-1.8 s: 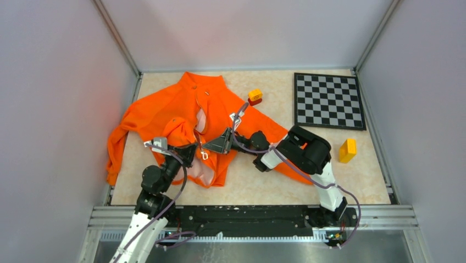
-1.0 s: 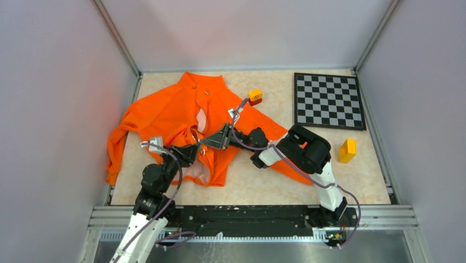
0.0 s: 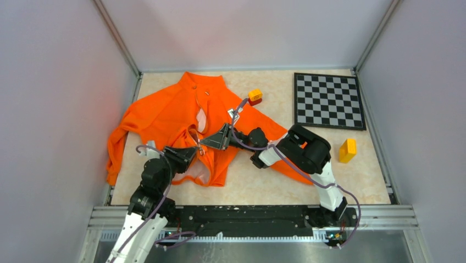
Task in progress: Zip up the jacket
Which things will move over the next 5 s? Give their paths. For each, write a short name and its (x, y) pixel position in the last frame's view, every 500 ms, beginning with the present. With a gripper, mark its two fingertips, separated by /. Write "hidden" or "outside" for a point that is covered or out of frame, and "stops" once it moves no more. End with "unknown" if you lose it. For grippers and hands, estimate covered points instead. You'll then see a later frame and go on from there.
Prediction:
metal zipper pull: (202, 151) (202, 151) (203, 150) (204, 149) (203, 148) (202, 147) (202, 147) (204, 154) (205, 159) stops
left gripper: (197, 147)/(197, 149) (198, 147)/(198, 150) (199, 149)/(199, 151) (199, 148)/(200, 151) (199, 149)/(200, 151) (199, 150)/(200, 152) (199, 150)/(200, 152) (201, 157)/(201, 159) (200, 161)/(200, 163) stops
right gripper: (199, 141)/(200, 143) (199, 140)/(200, 143) (199, 140)/(200, 142) (198, 139)/(199, 141) (197, 138)/(197, 140) (196, 137)/(197, 139) (196, 137)/(197, 139) (199, 141)/(200, 143) (218, 132)/(211, 143) (217, 145)/(215, 165) (207, 156)/(207, 167)

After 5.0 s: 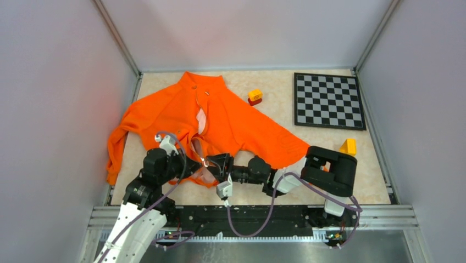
metal zipper pull: (205, 162) (206, 161) (205, 161) (203, 159) (201, 145) (200, 130) (197, 137) (196, 138) (195, 133) (196, 112) (196, 91)
left gripper: (201, 164)/(201, 166) (202, 164)/(202, 166) (202, 165)/(202, 168) (202, 166)/(201, 169) (198, 168)/(197, 171) (193, 171)/(193, 173) (197, 153)/(198, 157) (195, 147)/(195, 151) (190, 146)/(188, 149) (187, 156)/(184, 159) (185, 166)/(181, 169)
right gripper: (206, 157)/(207, 167) (206, 155)/(207, 165) (204, 156)/(205, 163) (200, 157)/(203, 161) (199, 143)/(201, 146) (197, 128)/(200, 131) (196, 134)/(198, 137) (195, 136)/(197, 139) (194, 132)/(196, 134) (194, 109)/(197, 113) (195, 88)/(197, 92)

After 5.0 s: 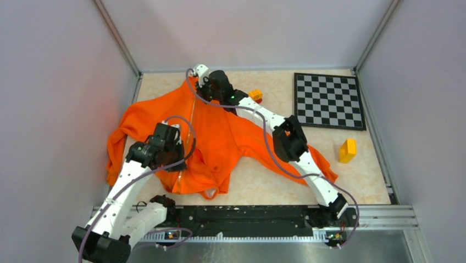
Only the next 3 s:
metal zipper pull: (196, 91) (201, 79) (201, 68) (198, 91) stops
left gripper: (185, 166)/(181, 169) (186, 171)/(183, 174) (188, 171)/(184, 174) (187, 142)/(198, 162) (179, 128)/(197, 148) (172, 117)/(192, 127) (165, 104)/(187, 103)
right gripper: (195, 88)/(197, 92) (202, 76)/(204, 79) (200, 65)/(202, 68) (202, 70)/(206, 83) (221, 77)/(216, 97) (261, 93)/(255, 112) (291, 101)/(299, 121)

